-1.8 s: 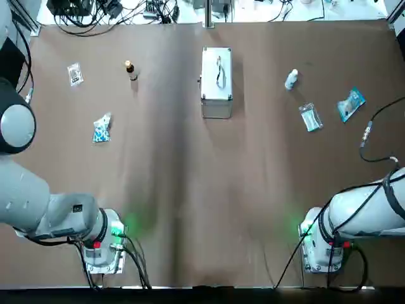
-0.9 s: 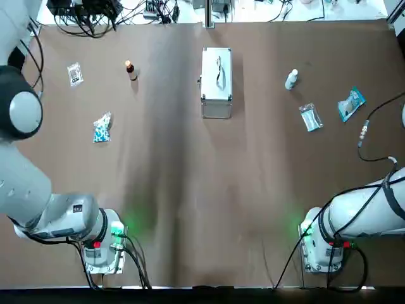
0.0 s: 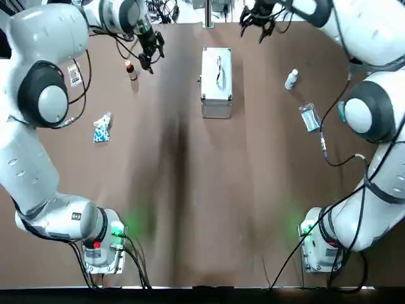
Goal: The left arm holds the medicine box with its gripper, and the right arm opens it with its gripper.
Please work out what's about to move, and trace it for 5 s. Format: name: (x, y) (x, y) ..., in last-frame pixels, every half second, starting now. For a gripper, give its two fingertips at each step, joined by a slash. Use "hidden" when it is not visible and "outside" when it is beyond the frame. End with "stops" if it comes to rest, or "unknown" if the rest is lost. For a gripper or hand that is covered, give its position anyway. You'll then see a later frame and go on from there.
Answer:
left gripper: (152, 73)/(163, 58) (175, 82)/(180, 66) (191, 88)/(192, 71) (198, 91)/(199, 75) (199, 91)/(201, 78) (198, 89)/(200, 82) stops
right gripper: (241, 36)/(260, 43) (224, 52)/(240, 58) (216, 64)/(229, 69) (214, 71)/(223, 74) (214, 71)/(221, 73) (214, 69)/(220, 71) (217, 69)/(220, 70) (218, 69)/(220, 70) (227, 67)/(230, 69) (237, 65)/(240, 67) (247, 63)/(250, 66)

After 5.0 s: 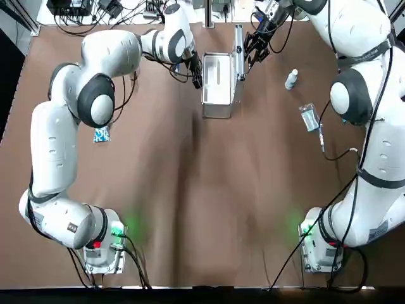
left gripper: (198, 89)/(200, 84) (198, 89)/(200, 84) (198, 89)/(200, 84) (198, 84)/(200, 75) (180, 73)/(186, 62) (154, 59)/(166, 47) (127, 48)/(144, 37) (91, 31)/(113, 26) (64, 21)/(88, 20) (59, 21)/(83, 20) (59, 21)/(82, 20)
right gripper: (247, 63)/(250, 66) (267, 51)/(274, 58) (287, 38)/(297, 50) (321, 13)/(337, 23) (337, 4)/(356, 11) (342, 4)/(364, 8) (345, 6)/(368, 7) (344, 8)/(368, 7) (343, 6)/(367, 6) (344, 6)/(368, 5) (347, 6)/(371, 6)

